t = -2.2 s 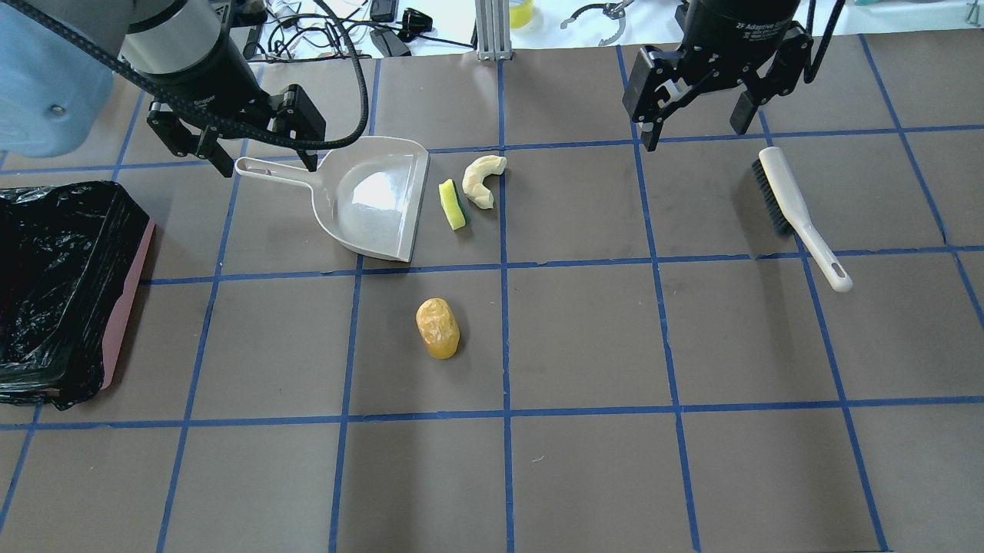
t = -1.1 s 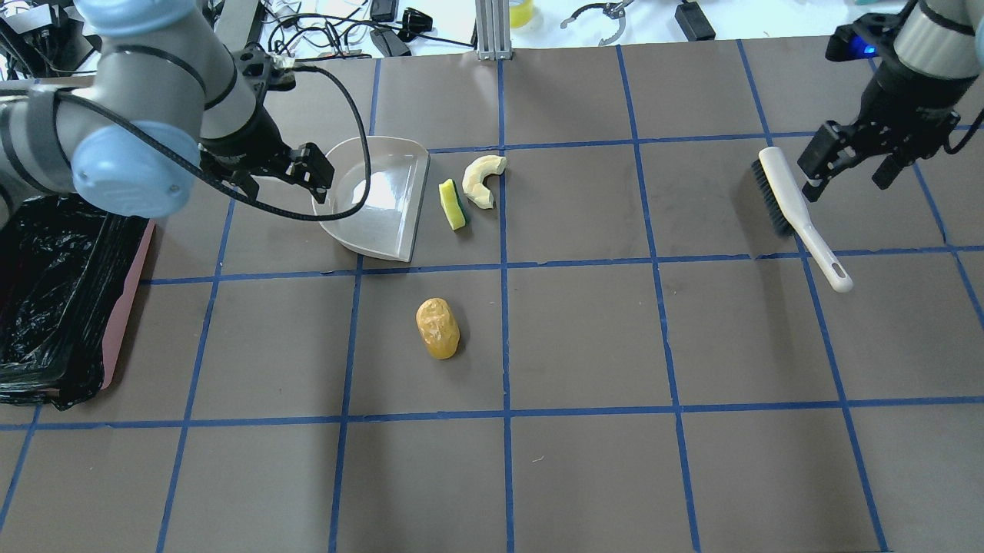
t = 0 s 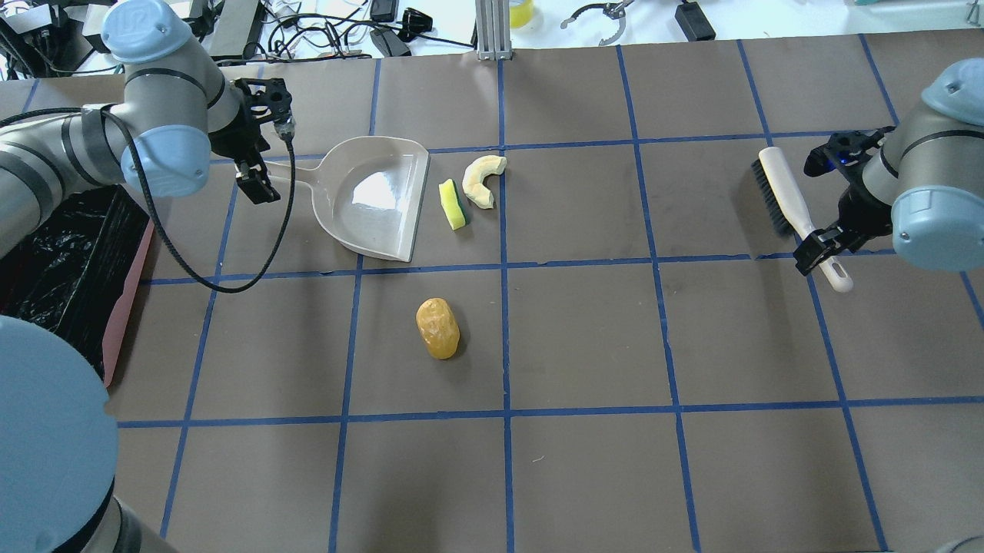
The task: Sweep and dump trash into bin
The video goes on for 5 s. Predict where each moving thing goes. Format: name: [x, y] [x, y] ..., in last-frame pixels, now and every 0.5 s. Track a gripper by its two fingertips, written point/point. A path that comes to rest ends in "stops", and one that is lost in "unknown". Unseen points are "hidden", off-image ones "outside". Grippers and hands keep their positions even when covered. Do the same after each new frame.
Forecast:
white brush with black bristles: [796, 212] [796, 212] [796, 212] [794, 212] [787, 210] [773, 198] [706, 182] [639, 167] [572, 166] [515, 186] [478, 202]
pale curved food scrap: [483, 181] [483, 181] [483, 181] [483, 181] [483, 181] [483, 181] [483, 181] [483, 181] [483, 181] [482, 181] [463, 185]
robot's left gripper: [267, 154]/[277, 200] [270, 146]/[263, 193] [274, 150]/[270, 196] [276, 156]/[275, 194] [276, 164]/[275, 181] [276, 168]/[273, 185] stops
robot's right gripper: [802, 271]/[847, 250] [805, 271]/[846, 254] [803, 273]/[840, 258] [812, 271]/[833, 263] [818, 266]/[832, 261] [814, 254]/[829, 251] [763, 232]/[779, 234] [643, 214]/[659, 219] [551, 211]/[566, 217] [494, 234]/[509, 240] [461, 247]/[476, 254]

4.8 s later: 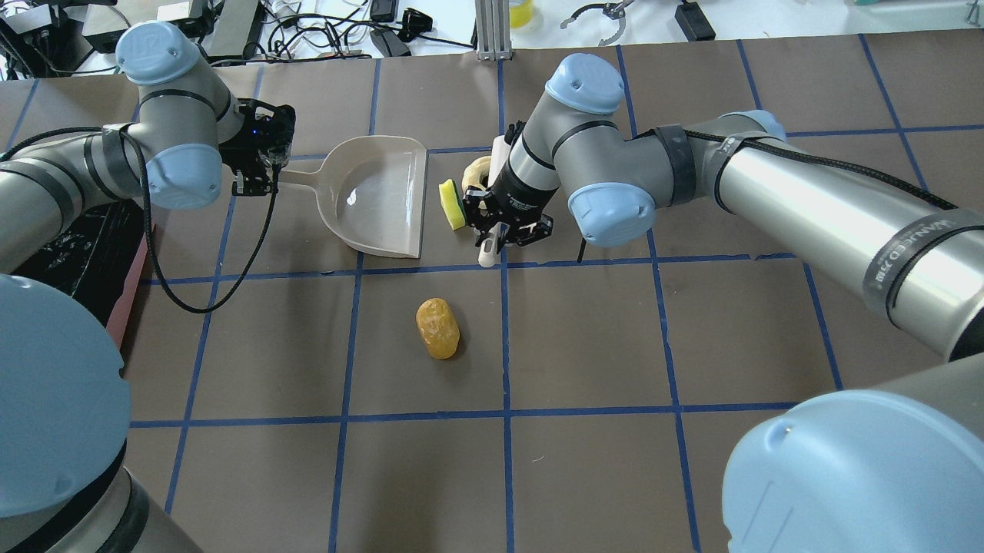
beige dustpan: [354, 194] [354, 194] [354, 194] [354, 194] [354, 194] [351, 211] [347, 244] [347, 289] [342, 310] [338, 318] [341, 321]
white brush with black bristles: [497, 198] [456, 208] [414, 218] [419, 208] [425, 198] [470, 198] [553, 207] [587, 251] [534, 281] [482, 300] [447, 316]
yellow-green sponge: [452, 204] [422, 213] [378, 223] [371, 225] [363, 226] [357, 246] [353, 283] [355, 331] [351, 354] [344, 363] [346, 365]
pale curved food scrap: [480, 181] [442, 191] [402, 201] [393, 202] [383, 204] [375, 221] [370, 255] [372, 300] [367, 321] [364, 329] [366, 331]
robot's left gripper: [278, 175]/[275, 192] [277, 174]/[274, 191] [276, 173]/[274, 191] [276, 173]/[273, 190] [276, 173]/[274, 190] [272, 169]/[269, 187] [263, 205]/[259, 224] [260, 260]/[256, 281] [254, 288]/[250, 308] [252, 294]/[247, 314] [255, 296]/[250, 316]
robot's right gripper: [478, 244]/[494, 250] [434, 253]/[449, 260] [388, 264]/[403, 271] [351, 265]/[366, 274] [384, 249]/[400, 256] [457, 229]/[474, 234] [570, 226]/[589, 230] [584, 307]/[603, 311] [524, 339]/[543, 343] [469, 358]/[487, 362] [439, 373]/[457, 377]

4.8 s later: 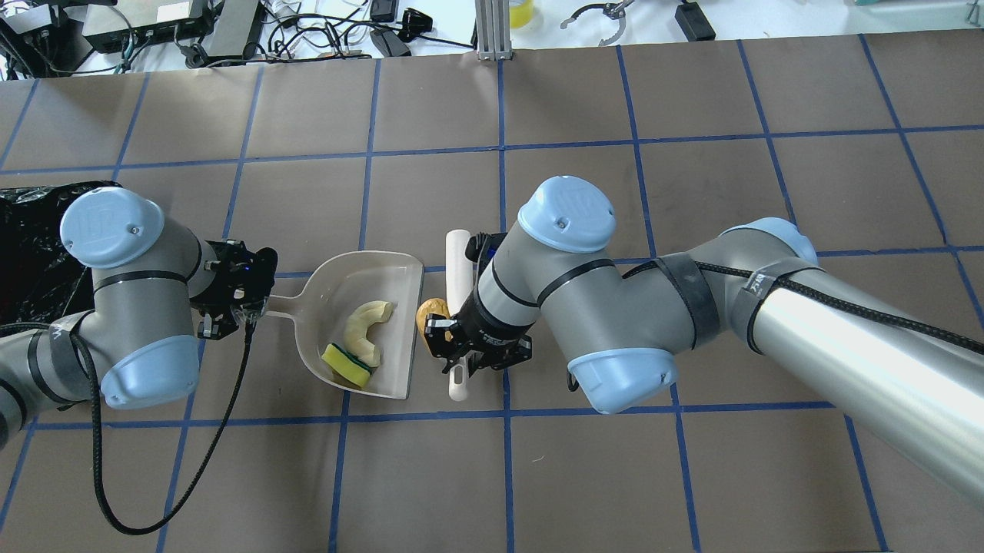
beige dustpan: [341, 321] [341, 321] [341, 321] [341, 321] [341, 321] [341, 313] [340, 289] [337, 257] [261, 202] [183, 147] [83, 145]
white brush with black bristles: [458, 312] [435, 321] [411, 330] [382, 325] [379, 306] [409, 297] [427, 301] [435, 310] [526, 270] [618, 228] [726, 191]
yellow-green sponge: [347, 366] [345, 365] [342, 364] [335, 364] [334, 364] [342, 357] [346, 334] [347, 306] [269, 250] [188, 194] [80, 194]
pale curved food scrap: [366, 330] [365, 331] [364, 332] [359, 333] hidden [364, 324] [364, 302] [364, 269] [282, 217] [199, 164] [87, 166]
golden potato-shaped lump: [437, 327] [411, 337] [386, 345] hidden [387, 347] [390, 339] [390, 313] [389, 280] [299, 209] [208, 136] [93, 128]
robot's left gripper: [254, 296]/[250, 316] [254, 295]/[249, 316] [254, 295]/[249, 316] [254, 294]/[249, 315] [254, 293]/[250, 314] [257, 289]/[252, 310] [260, 275]/[257, 295] [254, 254]/[254, 275] [251, 220]/[256, 241] [158, 174]/[163, 194] outside
robot's right gripper: [446, 368]/[465, 373] [430, 379]/[448, 383] [397, 389]/[416, 393] [360, 382]/[379, 387] [356, 365]/[375, 370] [400, 351]/[419, 354] [422, 371]/[440, 373] [422, 369]/[440, 372] [473, 333]/[492, 337] [589, 292]/[606, 294] [742, 243]/[758, 245]

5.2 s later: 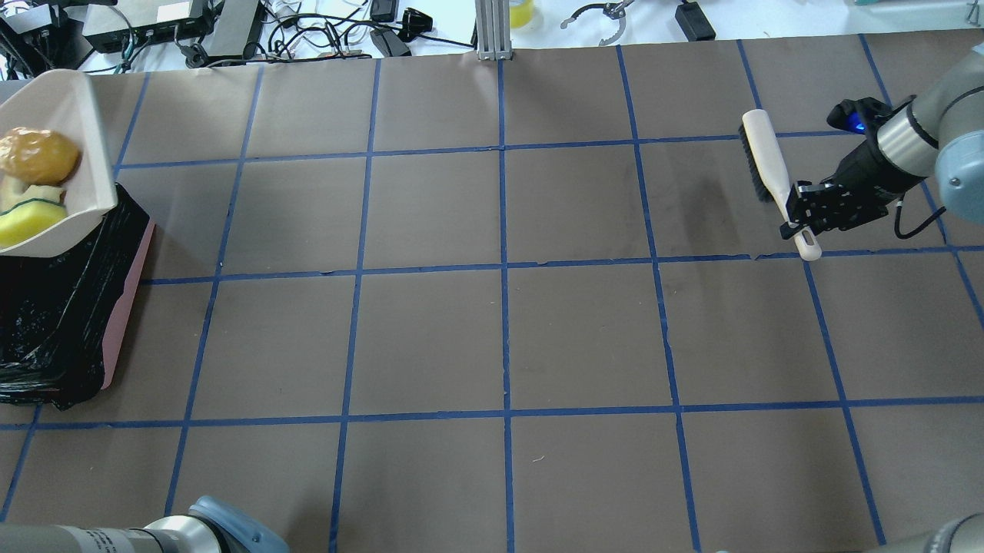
beige dustpan: [34, 169] [5, 223] hidden hidden hidden hidden [145, 55] [212, 100] [294, 155] [333, 181] [339, 187]
white brush with black bristles: [775, 178] [803, 188] [798, 191] [795, 198] [792, 204] [793, 209] [793, 211] stops
pale curved food scrap: [31, 192] hidden hidden hidden [57, 269] stops
golden potato-shaped lump: [37, 155] hidden hidden hidden [88, 237] stops
robot's left gripper: outside outside outside outside outside outside outside [133, 32]/[131, 57] [231, 131]/[229, 151] [262, 172]/[260, 190] [266, 175]/[264, 192]
robot's right gripper: [783, 236]/[798, 238] [813, 244]/[827, 247] [809, 247]/[822, 250] [805, 253]/[817, 257] [803, 260]/[815, 264] [804, 264]/[816, 268] [803, 268]/[815, 272] [801, 268]/[816, 273] [799, 260]/[830, 270] [831, 241]/[878, 252] [838, 182]/[900, 193]

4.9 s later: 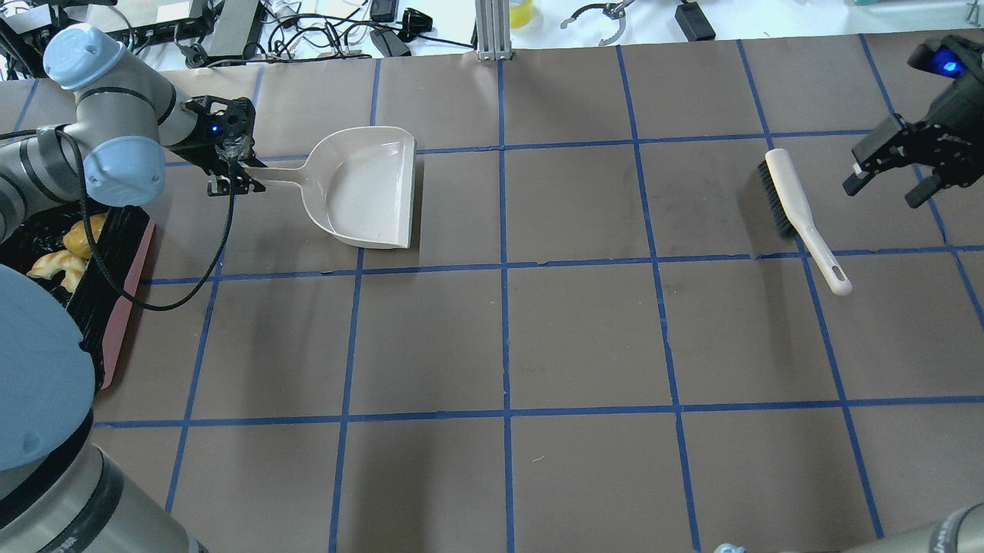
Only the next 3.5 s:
robot's left gripper: [265, 173]/[263, 191] [266, 178]/[264, 195] [260, 158]/[259, 201] [237, 146]/[251, 193] [189, 174]/[229, 211] [159, 204]/[229, 215] [208, 170]/[285, 160] [216, 166]/[294, 157]
robot's right gripper: [845, 194]/[904, 206] [767, 159]/[846, 166] [689, 167]/[774, 173] [676, 156]/[758, 154] [681, 152]/[760, 145] stops

